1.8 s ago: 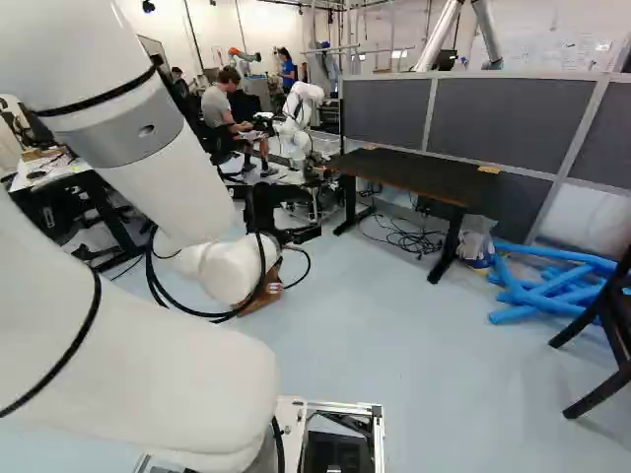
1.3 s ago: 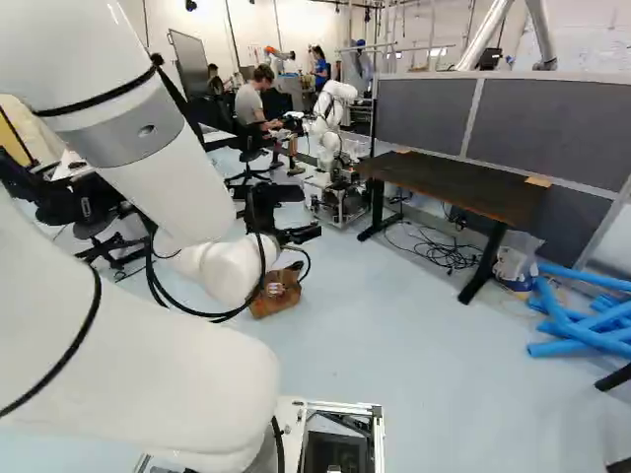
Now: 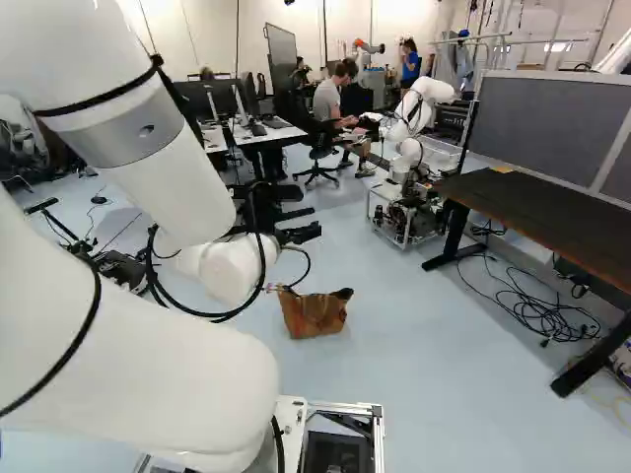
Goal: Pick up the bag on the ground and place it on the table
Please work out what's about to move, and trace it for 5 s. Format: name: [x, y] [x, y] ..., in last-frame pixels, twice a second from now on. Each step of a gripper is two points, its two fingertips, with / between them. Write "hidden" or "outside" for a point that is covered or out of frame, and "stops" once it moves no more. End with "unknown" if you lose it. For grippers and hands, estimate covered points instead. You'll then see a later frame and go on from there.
brown paper bag: [314, 312] [314, 328] [314, 341] [314, 349] stops
black gripper with orange tips: [320, 232]/[317, 226] [320, 232]/[317, 226] [321, 230]/[317, 224] [322, 227]/[319, 220] [324, 226]/[321, 220] [328, 233]/[326, 229] [330, 248]/[330, 243] [331, 267]/[332, 262] [330, 285]/[332, 279] [330, 292]/[332, 286] [329, 299]/[331, 292]

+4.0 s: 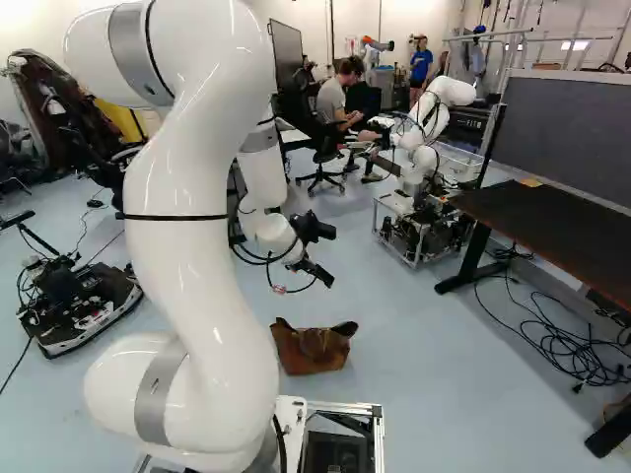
black gripper with orange tips: [330, 285]/[332, 279] [330, 292]/[332, 286] [329, 299]/[331, 292] [327, 308]/[330, 301] [324, 318]/[327, 313] [319, 328]/[322, 321] [314, 337]/[315, 329] [308, 346]/[309, 336] [308, 352]/[309, 341] [308, 355]/[310, 344] [311, 351]/[313, 344]

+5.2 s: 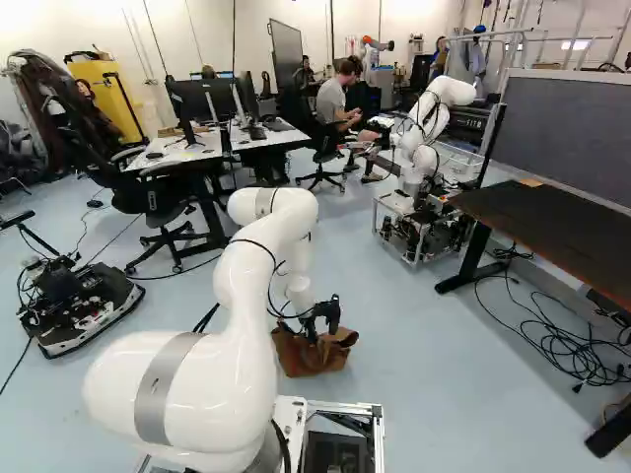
brown paper bag: [314, 352] [314, 355] [312, 355] [310, 347] [309, 340] [308, 333] [307, 327] [307, 321] [306, 317] [304, 313] [302, 307]
black gripper with orange tips: [313, 348]/[314, 344] [314, 347]/[314, 343] [312, 340]/[313, 336] [311, 332]/[312, 328] [311, 324]/[312, 320] [310, 318]/[311, 314] [309, 312]/[310, 308] [309, 306]/[310, 302] [308, 302]/[309, 298] [307, 297]/[308, 293] [305, 291]/[306, 287]

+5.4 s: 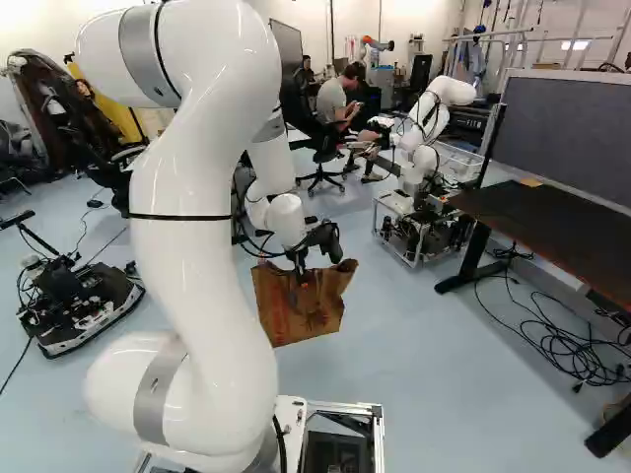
brown paper bag: [301, 302] [298, 295] [295, 289] [293, 279] [290, 271] [291, 260] [292, 249] [294, 239] [294, 235] stops
black gripper with orange tips: [304, 287]/[305, 283] [301, 280]/[302, 276] [299, 273]/[300, 269] [297, 262]/[298, 258] [295, 253]/[297, 249] [295, 243]/[297, 239] [296, 232]/[298, 228] [299, 222]/[301, 218] [299, 216]/[301, 212] stops

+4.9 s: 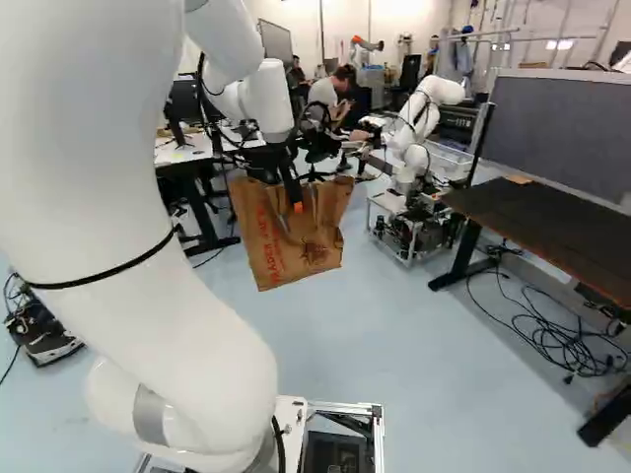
brown paper bag: [292, 231] [293, 232] [293, 232] [294, 232] [293, 232] [293, 232] [293, 231] [293, 231] [292, 227] [289, 220] [287, 211]
black gripper with orange tips: [298, 211]/[300, 207] [298, 211]/[300, 207] [298, 211]/[300, 207] [298, 211]/[300, 207] [298, 211]/[300, 207] [298, 211]/[300, 207] [298, 211]/[300, 207] [298, 211]/[300, 207] [297, 208]/[299, 204] [296, 200]/[298, 196] [294, 190]/[296, 186]

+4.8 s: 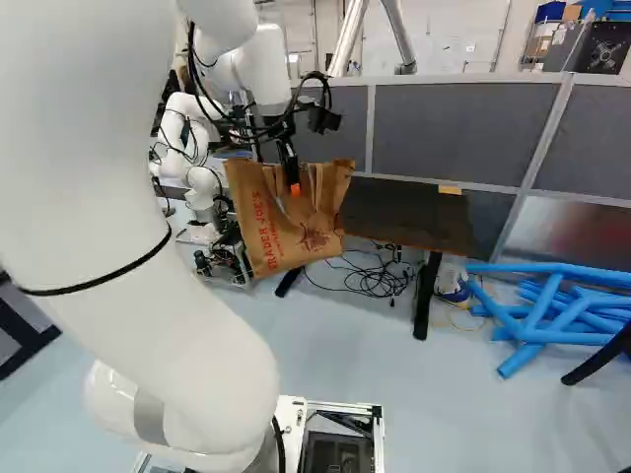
brown paper bag: [288, 216] [286, 205] [286, 203] [286, 203] [286, 203] [287, 203] [286, 203] [287, 202] [292, 204] [300, 208] [305, 211]
black gripper with orange tips: [295, 194]/[297, 190] [294, 184]/[296, 180] [293, 182]/[295, 178] [293, 182]/[295, 178] [293, 182]/[295, 178] [293, 182]/[295, 178] [293, 182]/[295, 178] [294, 182]/[296, 178] [298, 184]/[300, 180] [305, 188]/[307, 184] [309, 192]/[311, 188]

